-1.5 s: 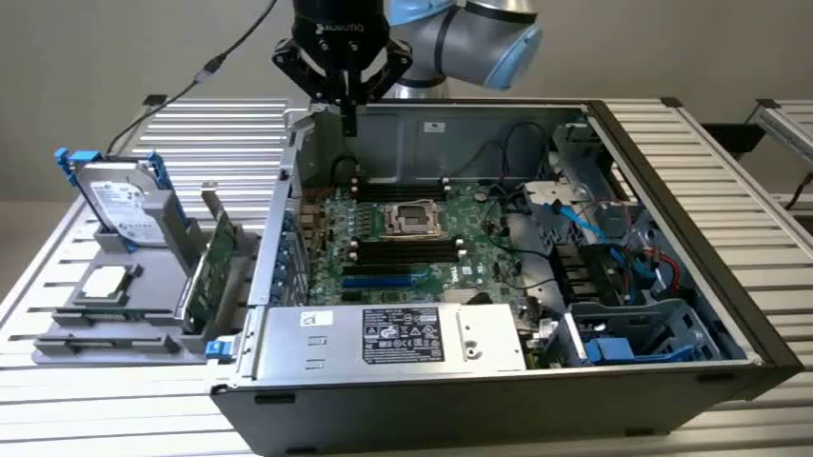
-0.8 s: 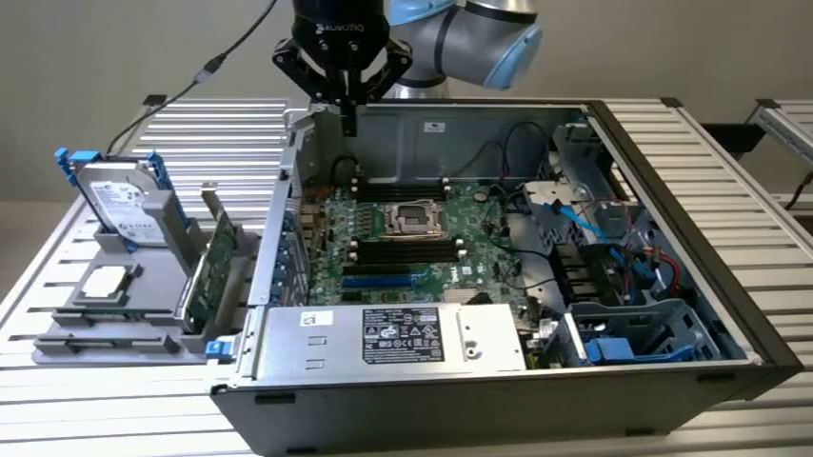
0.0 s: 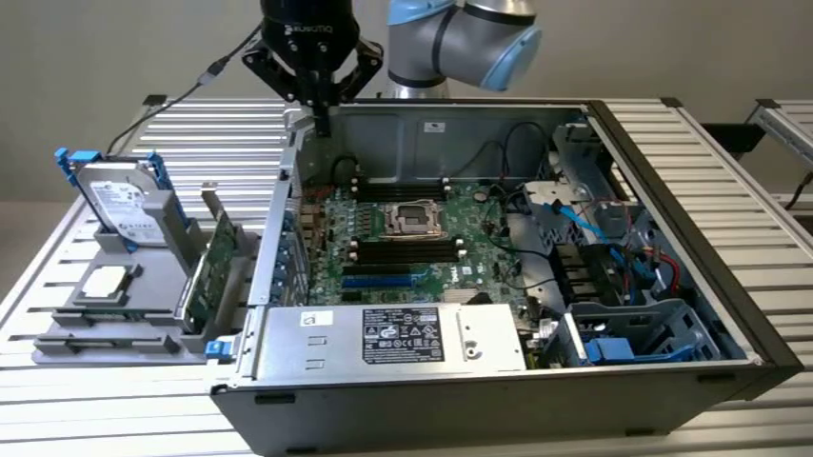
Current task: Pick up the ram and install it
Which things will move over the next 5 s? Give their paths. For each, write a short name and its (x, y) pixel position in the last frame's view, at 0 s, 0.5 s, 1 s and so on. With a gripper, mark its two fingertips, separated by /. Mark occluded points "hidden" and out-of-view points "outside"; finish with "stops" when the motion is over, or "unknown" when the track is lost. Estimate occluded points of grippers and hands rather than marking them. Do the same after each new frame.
gripper: (325, 132)/(324, 132) (303, 134)/(303, 134) (282, 138)/(282, 138) (261, 142)/(261, 142) (240, 147)/(239, 147) (221, 155)/(221, 155) (204, 163)/(204, 163) (189, 172)/(188, 172) (173, 182)/(173, 182) (158, 192)/(157, 192) (142, 201)/(141, 201)

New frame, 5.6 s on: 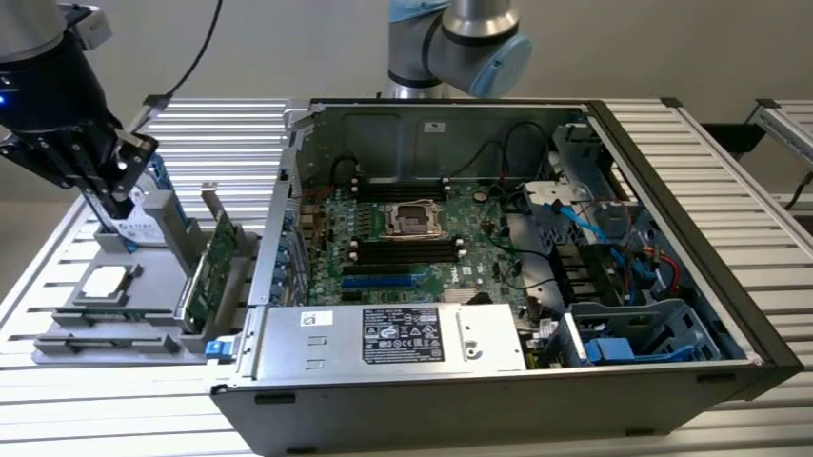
gripper: (123, 212)/(122, 212) (108, 223)/(107, 222) (95, 236)/(94, 236) (87, 243)/(86, 243) (87, 243)/(86, 243) (87, 243)/(86, 243) (86, 244)/(86, 244) (85, 245)/(85, 245) stops

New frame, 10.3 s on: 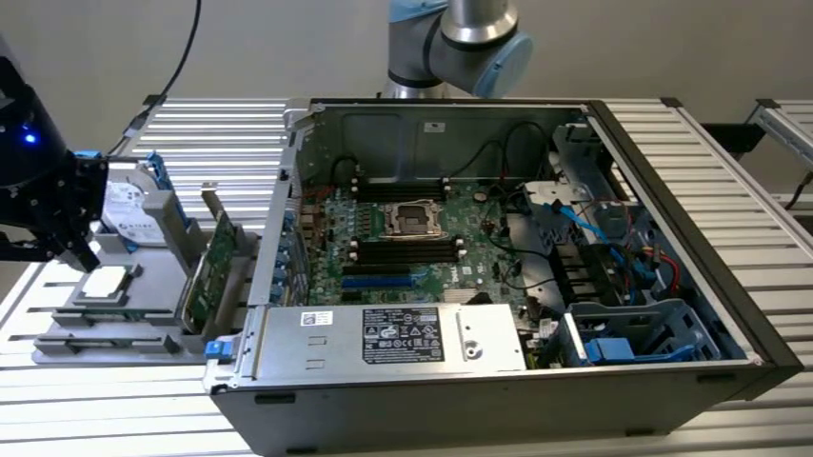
gripper: (86, 266)/(85, 267) (86, 267)/(85, 268) (86, 268)/(85, 269) (85, 269)/(85, 269) (86, 267)/(83, 272) (88, 262)/(78, 278) (86, 272)/(75, 288) (84, 283)/(74, 300) (82, 293)/(72, 310) (81, 300)/(71, 318) (83, 306)/(74, 324)

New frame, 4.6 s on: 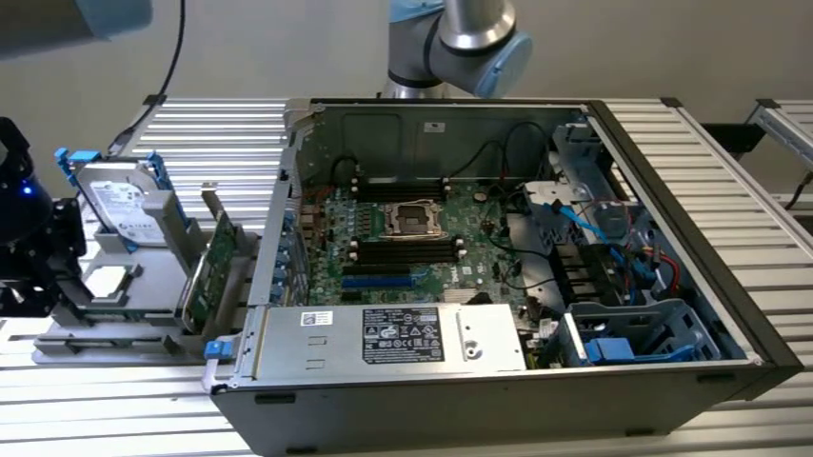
gripper: (81, 302)/(71, 319) (84, 307)/(75, 325) (88, 312)/(79, 329) (92, 316)/(84, 333) (95, 321)/(88, 338) (97, 325)/(90, 342) (100, 328)/(94, 345) (104, 331)/(98, 348) (107, 335)/(102, 351) stops

